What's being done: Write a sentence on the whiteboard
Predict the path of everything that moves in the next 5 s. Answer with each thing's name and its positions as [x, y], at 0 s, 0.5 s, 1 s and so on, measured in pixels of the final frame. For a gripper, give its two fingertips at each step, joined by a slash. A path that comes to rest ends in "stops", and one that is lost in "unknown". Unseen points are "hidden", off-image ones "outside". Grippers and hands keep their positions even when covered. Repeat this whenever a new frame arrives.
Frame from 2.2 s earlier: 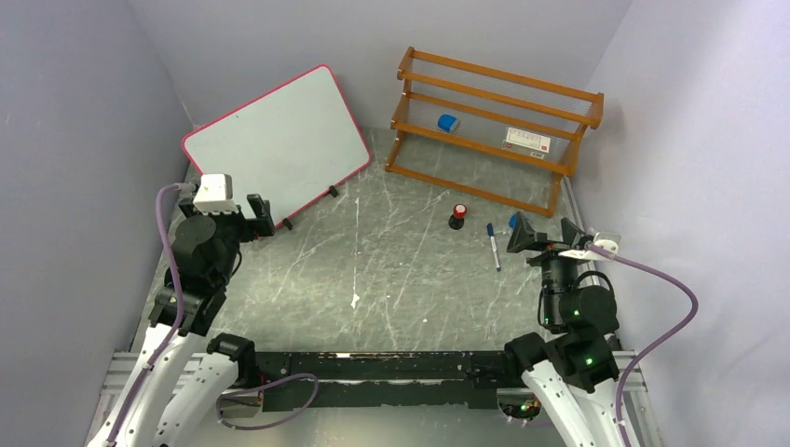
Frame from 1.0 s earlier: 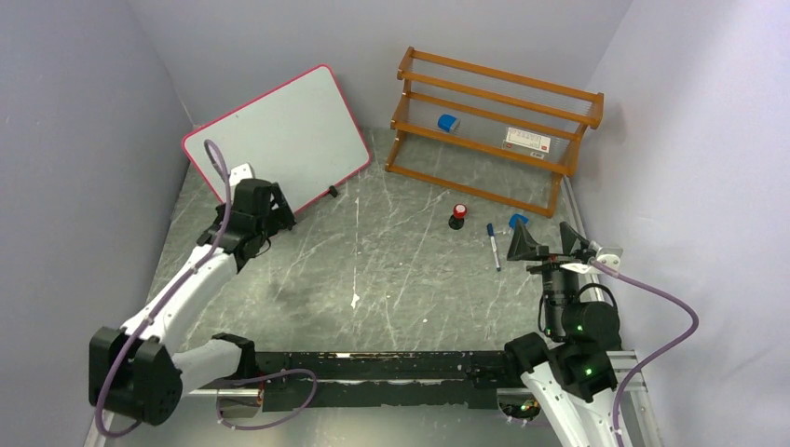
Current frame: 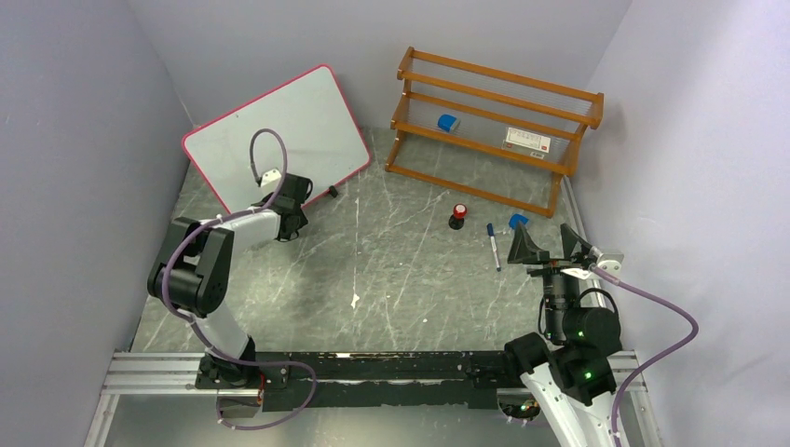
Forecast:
red-framed whiteboard: [281, 153] [283, 158] [291, 180] [326, 186] [350, 190] [357, 190] stops
robot's left gripper: [284, 225]/[295, 220] [284, 231]/[286, 230] [290, 255]/[292, 254] [313, 265]/[316, 265] [335, 259]/[337, 259] [332, 260]/[349, 255] [309, 223]/[346, 219] [281, 193]/[323, 203] [273, 196]/[314, 209] [276, 195]/[315, 209] [289, 199]/[325, 215]
robot's right gripper: [520, 220]/[563, 222] [518, 220]/[561, 221] [516, 221]/[559, 221] [515, 221]/[558, 221] [515, 221]/[558, 221] [512, 217]/[554, 217] [487, 203]/[527, 208] [476, 219]/[512, 228] [484, 244]/[506, 253] [487, 252]/[499, 256] [488, 250]/[489, 250]

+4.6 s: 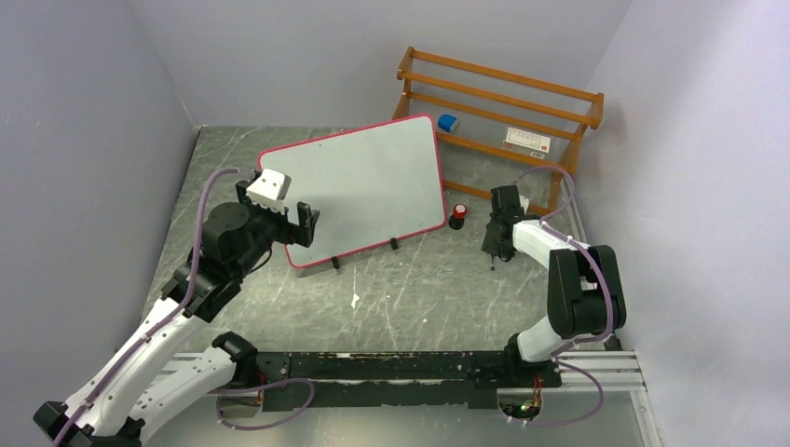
white marker pen: [492, 248] [485, 248] [460, 231] [419, 231] [397, 234] [391, 234] [389, 232] [386, 228] [385, 224] [383, 221] [382, 217]
blue marker cap: hidden hidden [458, 207] [410, 207] [384, 212] [378, 214] [374, 213] [364, 212] [359, 211] stops
robot's left gripper: [279, 195]/[317, 210] [291, 199]/[326, 216] [315, 198]/[345, 215] [347, 199]/[367, 216] [366, 207]/[380, 217] [380, 213]/[386, 216] [380, 212]/[382, 213] [363, 208]/[364, 208] [361, 207]/[362, 207] stops
robot's right gripper: [488, 250]/[495, 252] [486, 252]/[486, 252] [461, 235]/[462, 235] [419, 234]/[419, 234] [398, 238]/[398, 237] [392, 239]/[392, 238] [389, 237]/[393, 232] [389, 237]/[399, 224] [389, 226]/[391, 217] stops

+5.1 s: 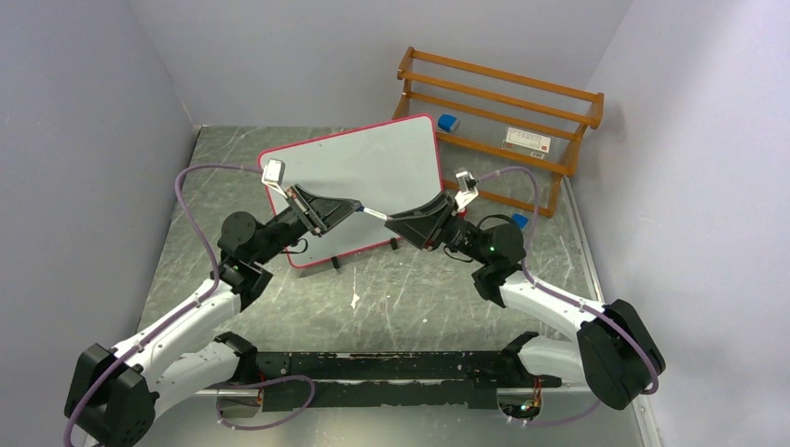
white marker pen: [381, 216] [381, 215] [386, 217] [400, 214] [423, 204] [434, 206] [439, 207] [438, 208] [435, 209] [429, 214] [423, 215]
blue marker cap: [357, 206] [356, 206] [350, 206] [335, 195] [312, 190] [257, 206] [233, 237] [237, 246] stops
robot's left gripper: [359, 203]/[360, 202] [359, 201]/[359, 201] [347, 198]/[347, 197] [335, 190]/[335, 189] [314, 188]/[316, 188] [246, 199]/[249, 198] [232, 236]/[234, 235] [235, 248]/[240, 247] [225, 246]/[246, 239] [209, 204]/[240, 189] [245, 178]/[262, 172]
robot's right gripper: [387, 221]/[387, 216] [386, 219]/[387, 217] [394, 224]/[394, 222] [411, 221]/[412, 219] [432, 212]/[433, 210] [442, 213]/[444, 211] [447, 216]/[449, 214] [444, 216]/[446, 214] [441, 216]/[444, 214] [435, 219]/[437, 218] [429, 222]/[431, 220]

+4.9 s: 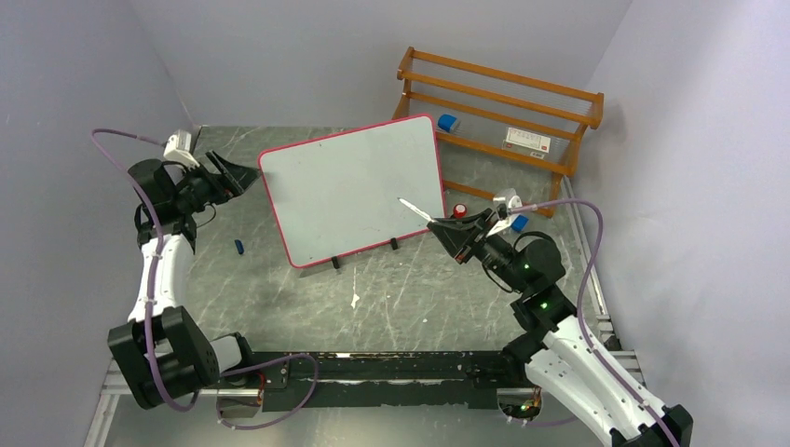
red-framed whiteboard: [357, 190] [357, 190] [359, 188] [371, 191] stops
white marker pen: [423, 215] [420, 216] [417, 218] [415, 219] [399, 216] [372, 207] [360, 202] [348, 200] [343, 201] hidden hidden
robot's left gripper: [241, 178]/[259, 171] [269, 182]/[277, 179] [285, 198]/[286, 198] [307, 214]/[307, 214] stops
robot's right gripper: [430, 222]/[432, 220] [426, 222]/[428, 220] [423, 224]/[425, 222] [422, 225]/[424, 222] [408, 222]/[410, 219] [367, 212]/[369, 209] [354, 202]/[357, 199] [343, 200]/[345, 197] [336, 203]/[339, 200] [331, 208]/[334, 205] [330, 206]/[332, 203]

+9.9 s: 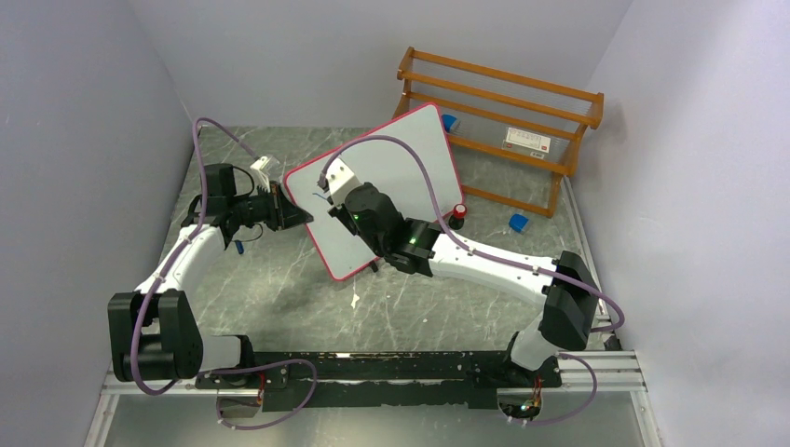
robot's right gripper: [344, 200]/[347, 198] [343, 198]/[346, 196] [343, 200]/[346, 198] [342, 203]/[345, 200] [341, 208]/[344, 205] [340, 212]/[342, 210] [341, 212]/[343, 210] [344, 217]/[347, 215] [348, 222]/[351, 219] [350, 224]/[352, 221] [357, 209]/[360, 207]

